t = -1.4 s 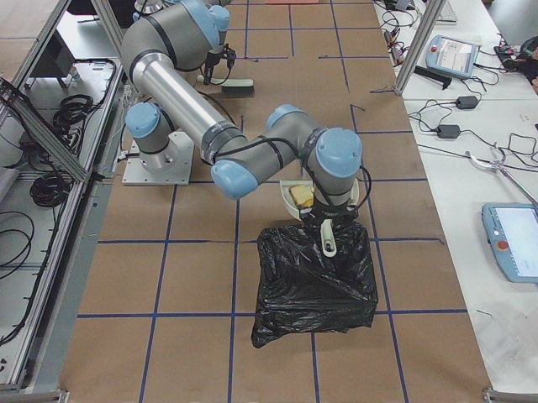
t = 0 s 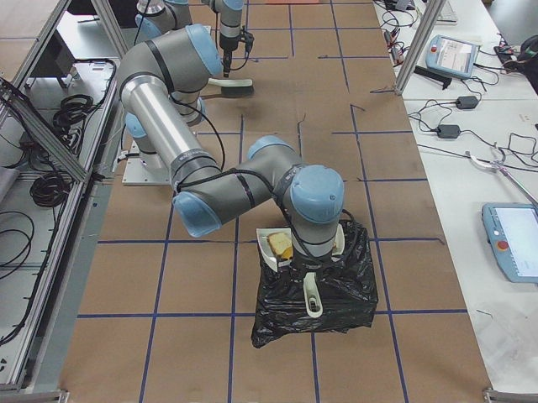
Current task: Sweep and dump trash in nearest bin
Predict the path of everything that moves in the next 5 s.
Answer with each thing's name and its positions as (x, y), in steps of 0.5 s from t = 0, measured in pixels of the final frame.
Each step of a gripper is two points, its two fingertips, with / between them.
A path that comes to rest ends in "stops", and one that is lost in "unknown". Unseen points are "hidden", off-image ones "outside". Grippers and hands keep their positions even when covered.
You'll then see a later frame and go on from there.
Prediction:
pale green dustpan: (303, 254) (305, 260) (308, 266) (309, 272) (305, 275) (307, 281) (306, 287) (304, 293) (307, 280) (312, 259) (325, 212)
yellowish bread piece: (280, 244) (284, 251) (288, 257) (292, 262) (291, 264) (291, 262) stops
round yellow-orange fruit: (292, 253) (297, 259) (302, 266) (306, 271) (303, 273) hidden hidden hidden hidden (311, 249) (311, 249)
white bread slice with crust: (324, 246) (327, 253) (330, 259) (331, 265) (325, 269) (325, 268) (324, 265) stops
robot's left gripper: (233, 60)/(232, 72) (261, 24)/(258, 35) outside/(272, 3) outside outside outside/(274, 0) outside/(275, 0) stops
robot's right gripper: (300, 285)/(313, 284) (296, 288)/(310, 288) (300, 292)/(313, 293) (299, 292)/(312, 294) (295, 293)/(308, 296) (297, 300)/(311, 302) (297, 301)/(311, 303) (298, 306)/(313, 308) (297, 302)/(313, 303) (306, 269)/(321, 269) (313, 223)/(327, 224)

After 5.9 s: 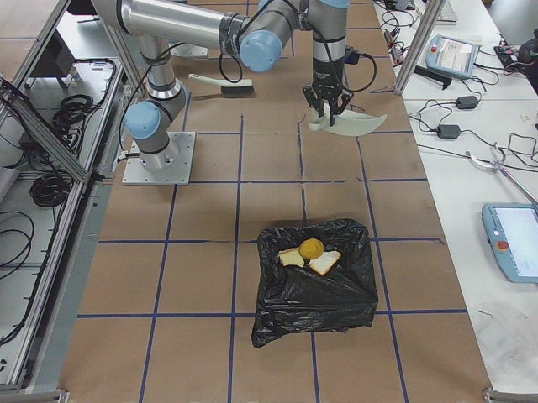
pale green dustpan: (350, 123) (345, 96) (341, 70) (338, 64) (336, 70) (334, 78) (334, 83) stops
robot's right gripper: (322, 125)/(332, 128) (316, 85)/(323, 88) (312, 65)/(316, 70) (311, 57)/(313, 61) (311, 58)/(313, 63) (311, 68)/(312, 73) (310, 76)/(311, 80) (309, 77)/(310, 81) (310, 77)/(310, 82) (314, 66)/(316, 79) (316, 65)/(320, 79)

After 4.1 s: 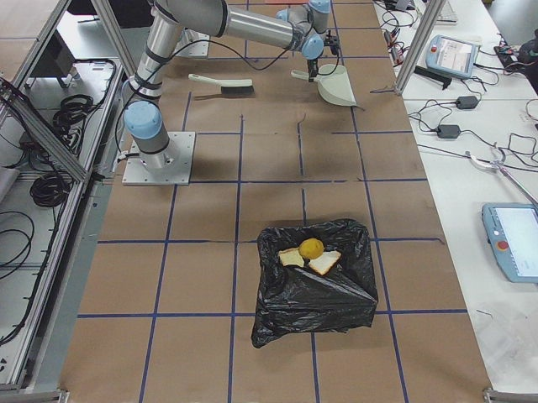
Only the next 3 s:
robot's right gripper: (310, 77)/(311, 82) (315, 65)/(317, 78) (316, 66)/(320, 80) (309, 71)/(315, 86) (300, 61)/(306, 77) (298, 58)/(303, 74) (298, 58)/(303, 74)

